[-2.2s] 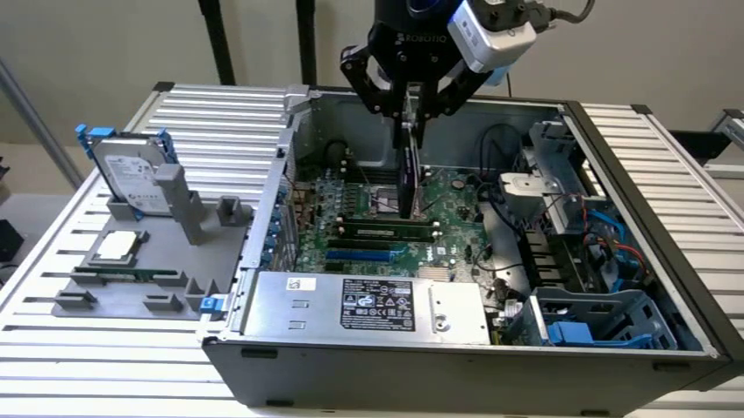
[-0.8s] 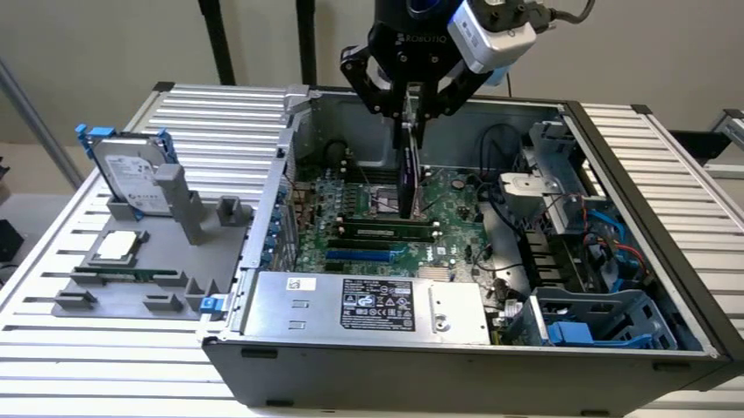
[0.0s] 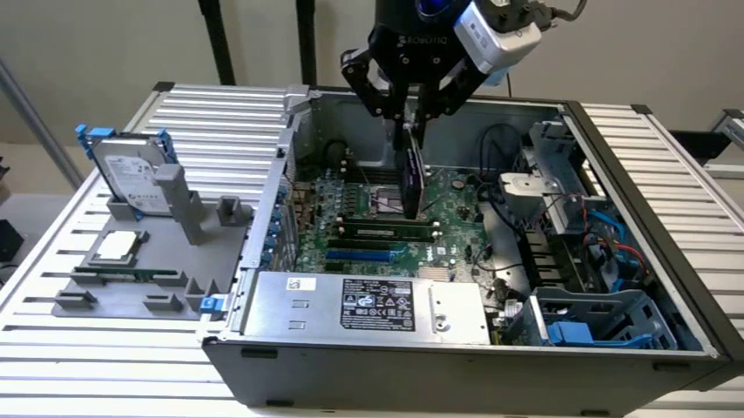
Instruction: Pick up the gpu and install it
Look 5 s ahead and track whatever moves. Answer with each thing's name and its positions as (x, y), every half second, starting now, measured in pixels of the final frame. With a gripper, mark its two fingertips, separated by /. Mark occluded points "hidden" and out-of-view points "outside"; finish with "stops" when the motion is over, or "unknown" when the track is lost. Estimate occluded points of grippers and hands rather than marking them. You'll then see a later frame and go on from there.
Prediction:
graphics card with black cooler: (409, 163) (408, 163) (407, 163) (406, 164) (404, 164) (402, 165) (400, 166) (398, 168) (397, 169) stops
gripper: (406, 142)/(406, 142) (405, 144)/(405, 144) (405, 145)/(405, 145) (404, 147)/(404, 147) (403, 149)/(403, 149) (402, 151)/(402, 151) (401, 153)/(401, 153) (401, 155)/(401, 155) (400, 158)/(400, 158) stops

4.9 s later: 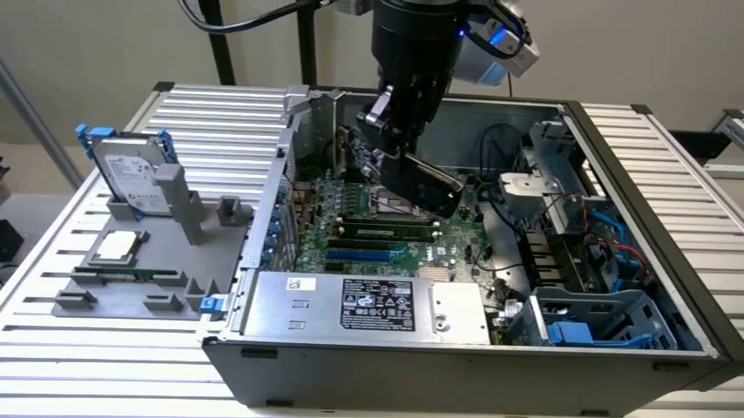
graphics card with black cooler: (394, 172) (393, 174) (392, 176) (390, 179) (389, 182) (388, 185) (384, 189) (378, 193) (371, 199) (365, 207) (361, 214)
gripper: (398, 163)/(398, 163) (397, 166)/(397, 166) (396, 169)/(396, 169) (395, 172)/(395, 172) (394, 176)/(394, 176) (393, 179)/(393, 179) (392, 182)/(392, 182) (386, 187)/(386, 187) (377, 193)/(377, 193) (371, 200)/(371, 200) (370, 210)/(370, 210)

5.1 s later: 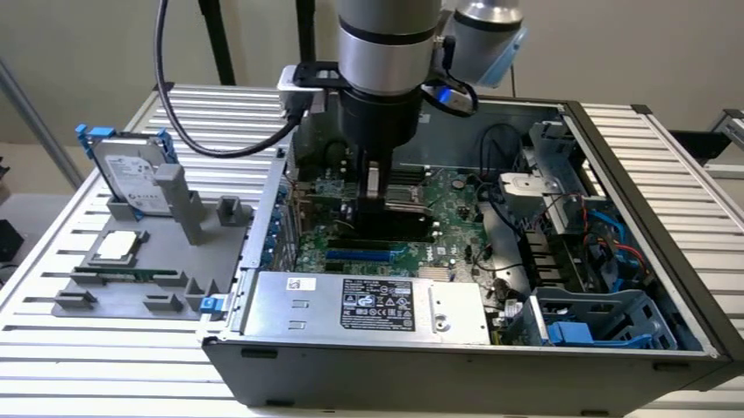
graphics card with black cooler: (360, 216) (356, 221) (354, 226) (352, 230) (352, 232) stops
gripper: (369, 211)/(369, 211) (362, 216)/(362, 216) (360, 220)/(360, 220) (359, 224)/(359, 224) (359, 229)/(359, 229) stops

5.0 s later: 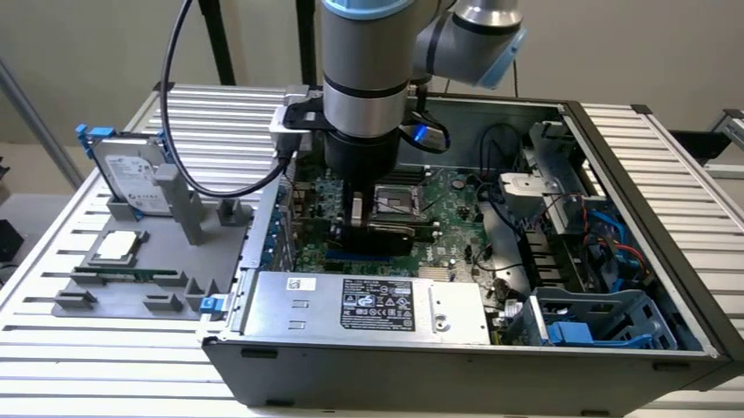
gripper: (356, 232)/(356, 232) (355, 234)/(355, 234) (355, 235)/(355, 235) (355, 236)/(355, 236) (355, 237)/(355, 237) (354, 237)/(354, 237) (354, 237)/(354, 237) (353, 237)/(353, 237) (353, 239)/(353, 239) (353, 239)/(353, 239) (355, 208)/(352, 259)

